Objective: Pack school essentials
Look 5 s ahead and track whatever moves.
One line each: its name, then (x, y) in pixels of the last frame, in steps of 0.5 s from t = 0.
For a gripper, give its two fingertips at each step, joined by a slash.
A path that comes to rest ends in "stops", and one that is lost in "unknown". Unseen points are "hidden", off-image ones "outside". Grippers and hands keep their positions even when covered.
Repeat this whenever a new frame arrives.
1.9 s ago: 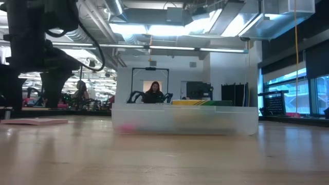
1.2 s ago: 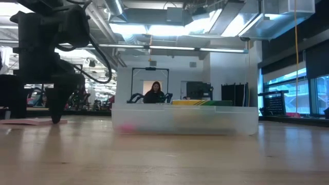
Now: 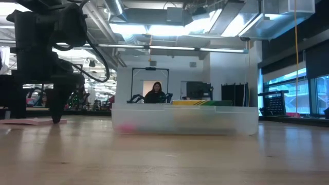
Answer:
pink notepad: (33, 121) (31, 119) (31, 119) (38, 117) (73, 83) (87, 64) (113, 77) (140, 91) (144, 94) (143, 95) (142, 104)
robot's left gripper: (23, 122)/(57, 124) (23, 122)/(53, 124) (24, 122)/(52, 124) (33, 119)/(56, 121) (74, 91)/(87, 83) (92, 73)/(93, 59) (138, 74)/(139, 60) (149, 94)/(152, 91) (147, 98)/(149, 97) stops
robot's right gripper: outside outside outside outside outside outside outside/(191, 0) outside outside outside outside

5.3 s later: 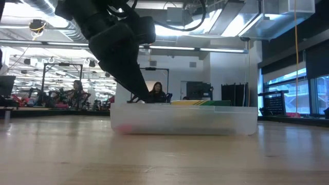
translucent plastic pencil box with hinged lid: (184, 119) (184, 119) (184, 119) (184, 119) (184, 119) (173, 119) (160, 119) stops
yellow and green crayon box: (201, 114) (201, 114) (201, 114) (201, 114) (201, 114) (193, 114) (184, 114) stops
robot's left gripper: (146, 99)/(147, 98) (134, 85)/(131, 81) (115, 62)/(118, 53) (108, 52)/(109, 40) (107, 51)/(106, 38) stops
robot's right gripper: outside outside outside (208, 46)/(204, 50) (236, 95)/(239, 84) (223, 115)/(228, 109) (207, 103)/(211, 99) (190, 79)/(192, 83) (183, 74)/(189, 82) (173, 69)/(182, 73) (174, 71)/(183, 74)

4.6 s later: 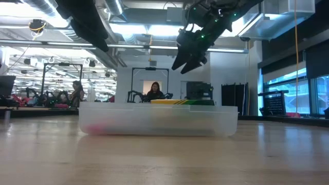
robot's right gripper: (173, 69)/(182, 74) (174, 70)/(183, 74) (175, 76)/(181, 77) (176, 97)/(177, 95) (175, 109)/(176, 107) (173, 115)/(173, 113) (172, 121)/(173, 119) (173, 121)/(174, 120) (174, 121)/(174, 121) (175, 117)/(175, 116) (174, 105)/(174, 105)

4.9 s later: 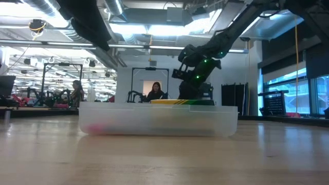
small blue eraser: hidden (164, 79) (159, 67) (137, 73) hidden hidden hidden hidden hidden hidden hidden
robot's left gripper: (108, 50)/(109, 41) (107, 51)/(107, 42) (105, 52)/(106, 44) (103, 51)/(101, 43) (100, 49)/(96, 39) (100, 49)/(96, 39) (99, 49)/(97, 38) (89, 60)/(105, 43) (77, 96)/(101, 91) (80, 108)/(106, 104) (77, 111)/(105, 107)
robot's right gripper: (175, 108)/(175, 108) (169, 85)/(169, 85) (162, 66)/(162, 68) (139, 57)/(140, 61) (128, 100)/(130, 101) (129, 110)/(132, 111) (128, 100)/(132, 104) (158, 65)/(160, 68) (193, 77)/(195, 76) (199, 97)/(202, 95) (200, 113)/(203, 111)

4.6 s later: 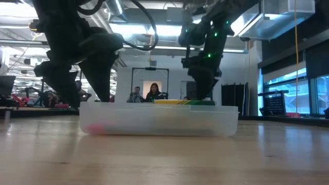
translucent plastic pencil box with hinged lid: (159, 119) (157, 119) (155, 119) (153, 119) (153, 119) (153, 119) (154, 119) (153, 119) (149, 118) (143, 115) (136, 112)
yellow and green crayon box: (184, 114) (183, 114) (182, 114) (181, 114) (181, 114) (180, 114) (180, 114) (179, 114) (176, 114) (171, 114) (167, 114)
robot's left gripper: (80, 108)/(106, 104) (77, 114)/(105, 112) (79, 116)/(108, 116) (79, 116)/(107, 116) (77, 118)/(105, 118) (76, 119)/(104, 120) (75, 119)/(103, 120) (75, 119)/(103, 120) (74, 119)/(102, 121) (72, 119)/(99, 121) (71, 119)/(98, 121)
robot's right gripper: (200, 100)/(203, 98) (198, 114)/(201, 113) (197, 113)/(199, 113) (193, 111)/(194, 113) (193, 111)/(194, 113) (189, 110)/(190, 111) (185, 107)/(187, 109) (184, 117)/(186, 118) (177, 114)/(178, 116) (174, 108)/(174, 112) (173, 105)/(171, 110)

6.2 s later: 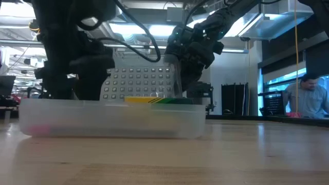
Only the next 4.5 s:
translucent plastic pencil box with hinged lid: (117, 105) (118, 106) (119, 107) (113, 105) (113, 102) (109, 101) (105, 110) stops
yellow and green crayon box: (159, 114) (162, 114) (167, 115) (163, 115) stops
robot's left gripper: (72, 114)/(94, 118) (77, 103)/(94, 105) (74, 95)/(88, 99) (66, 85)/(76, 81) (56, 68)/(59, 59) (18, 72)/(16, 61) (16, 65)/(5, 48) (48, 54)/(13, 21) (68, 67)/(38, 48) (68, 78)/(40, 63)
robot's right gripper: (172, 91)/(168, 97) (169, 90)/(165, 95) (170, 84)/(164, 92) (170, 83)/(164, 91) (170, 64)/(163, 72) (169, 52)/(160, 63) (172, 50)/(165, 61) (171, 45)/(169, 58) (176, 46)/(174, 55) (172, 80)/(171, 85)

